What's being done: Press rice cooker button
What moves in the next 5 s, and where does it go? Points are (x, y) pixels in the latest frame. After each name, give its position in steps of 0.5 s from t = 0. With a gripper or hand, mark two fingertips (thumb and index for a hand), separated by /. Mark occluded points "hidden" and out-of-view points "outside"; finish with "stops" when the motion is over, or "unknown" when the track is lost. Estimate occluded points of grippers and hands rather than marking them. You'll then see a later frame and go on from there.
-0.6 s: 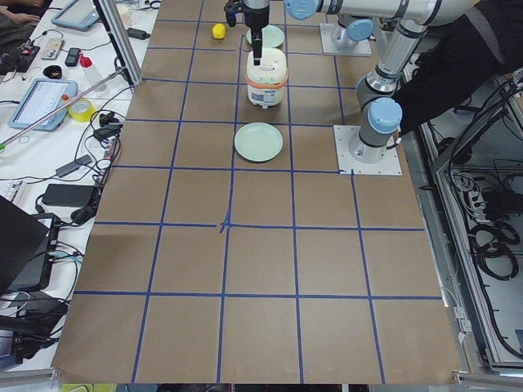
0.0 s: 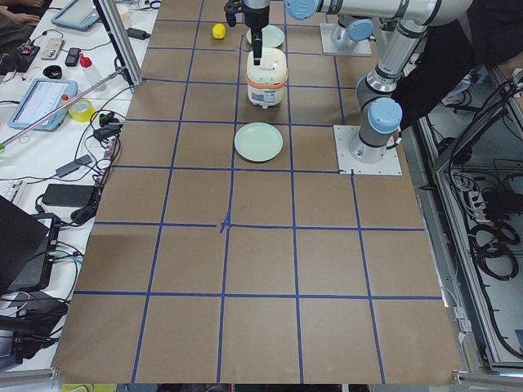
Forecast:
right gripper: outside outside outside (266, 18)/(266, 16) (270, 30)/(270, 28) (269, 40)/(269, 39) (268, 45)/(268, 44) (268, 48)/(268, 47) stops
hand of passerby on the left: outside outside outside (461, 106)/(467, 111) (478, 194)/(484, 200) (511, 323)/(519, 336) outside outside outside outside outside

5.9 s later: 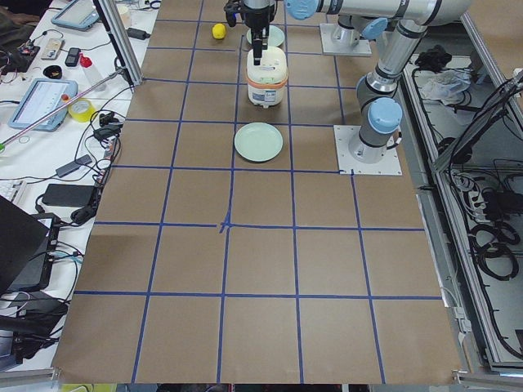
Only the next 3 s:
white rice cooker lid: (266, 63) (267, 55) (268, 51) stops
right gripper: (266, 50)/(266, 48) (264, 37)/(264, 35) (262, 23)/(262, 21) (260, 10)/(260, 8) outside outside outside

